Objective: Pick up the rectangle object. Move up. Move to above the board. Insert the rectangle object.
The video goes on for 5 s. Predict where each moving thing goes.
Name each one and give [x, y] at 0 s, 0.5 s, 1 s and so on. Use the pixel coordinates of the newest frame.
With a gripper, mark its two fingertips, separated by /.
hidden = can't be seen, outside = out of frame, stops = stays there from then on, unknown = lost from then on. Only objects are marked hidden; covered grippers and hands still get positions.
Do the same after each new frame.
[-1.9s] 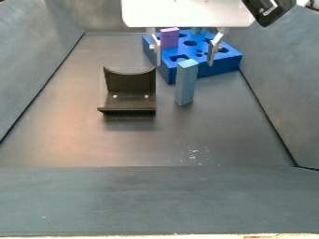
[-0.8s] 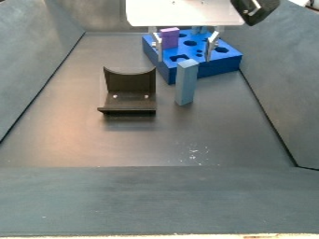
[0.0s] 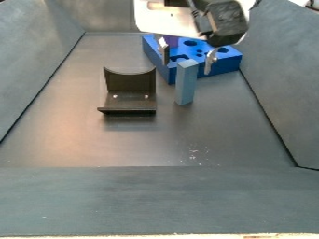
robot gripper: [166, 65]/[206, 74] [170, 69]/[204, 82] [181, 77]/[193, 85] [183, 79]/[191, 86] [184, 79]/[192, 86] [184, 79]/[192, 86] stops

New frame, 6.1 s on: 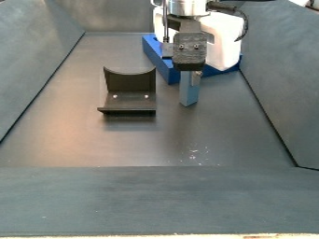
light blue rectangular block: [190, 83] [190, 83] [182, 59] [180, 30] [177, 1] stops
robot gripper: [187, 79]/[195, 85] [187, 79]/[195, 85] [176, 54]/[188, 60] outside outside outside outside outside outside outside outside

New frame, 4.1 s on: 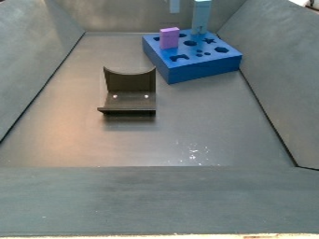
light blue rectangular block: [175, 0] [175, 0] [177, 0] [178, 1] [178, 3] [170, 7] [160, 10] [154, 13] [156, 16] [160, 16] [160, 17]
robot gripper: outside outside outside outside outside [168, 3]/[174, 7] [158, 8]/[163, 11] [152, 10]/[157, 13] [154, 13]/[158, 17] [158, 14]/[162, 17] [159, 14]/[162, 18]

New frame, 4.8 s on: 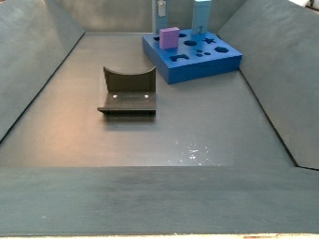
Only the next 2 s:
light blue rectangular block: [160, 15] [161, 18] [161, 22] [161, 23] [163, 30]
robot gripper: [158, 13]/[162, 16] [159, 16]/[163, 19] [159, 20]/[162, 23] [160, 21]/[163, 24] [162, 28]/[165, 31]

